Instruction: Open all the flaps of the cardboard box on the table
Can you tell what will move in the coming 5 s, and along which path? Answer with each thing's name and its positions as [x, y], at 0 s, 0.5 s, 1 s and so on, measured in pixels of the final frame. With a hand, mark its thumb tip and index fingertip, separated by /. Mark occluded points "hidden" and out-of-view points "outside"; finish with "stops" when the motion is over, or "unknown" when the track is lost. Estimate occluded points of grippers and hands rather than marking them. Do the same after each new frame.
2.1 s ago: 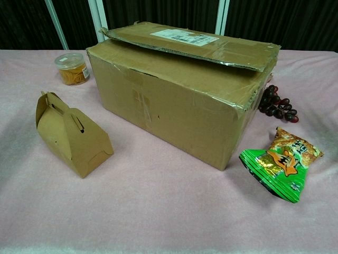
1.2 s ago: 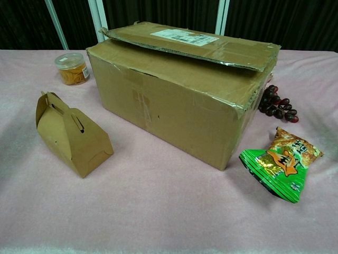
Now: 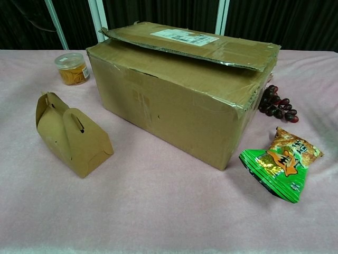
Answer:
large cardboard box: [183, 88] [183, 88] [184, 87] [188, 86] [187, 85] [189, 81] [189, 81] [189, 83] [187, 88] stops
left robot hand: [35, 11]/[56, 31] [72, 15]/[92, 36] [95, 18]/[113, 38] [110, 16]/[127, 35] [120, 10]/[136, 23] outside outside outside outside outside outside

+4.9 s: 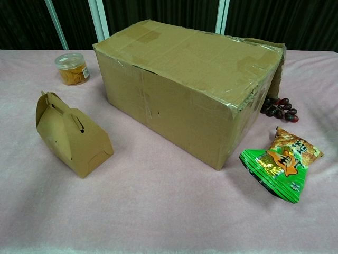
large cardboard box: [187, 88] [187, 88] [187, 88] [187, 88] [187, 88] [186, 87] [185, 82] [183, 78] [179, 85] [169, 96] [166, 98]
right robot hand: outside outside [285, 21]/[284, 8] [262, 28]/[262, 18] [259, 33]/[260, 23] [249, 34]/[255, 18] [258, 13]/[256, 5] outside [180, 26]/[174, 7] [201, 40]/[192, 20] outside

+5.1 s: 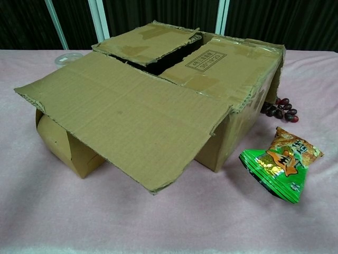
large cardboard box: [166, 98] [166, 98] [166, 98] [166, 98] [162, 98] [160, 95] [159, 95] [159, 96] stops
left robot hand: outside [55, 6]/[82, 7] [89, 26]/[119, 22] [144, 59]/[182, 47] [142, 34]/[174, 22] [135, 0]/[157, 5] outside outside outside outside outside

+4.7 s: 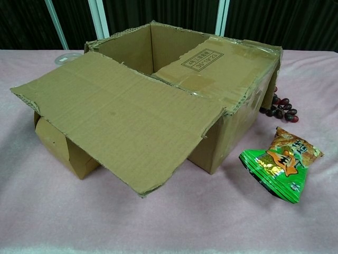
large cardboard box: [161, 98] [161, 98] [161, 98] [164, 100] [165, 99] [166, 97] stops
right robot hand: outside outside [185, 42]/[168, 56] [187, 42]/[176, 52] [188, 34]/[175, 37] [200, 12]/[185, 13] outside outside outside outside outside

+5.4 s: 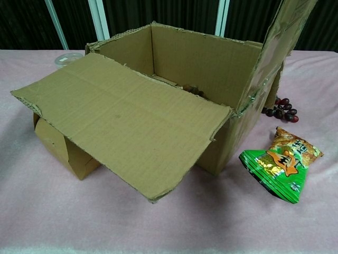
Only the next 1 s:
large cardboard box: [167, 98] [166, 100] [174, 105]

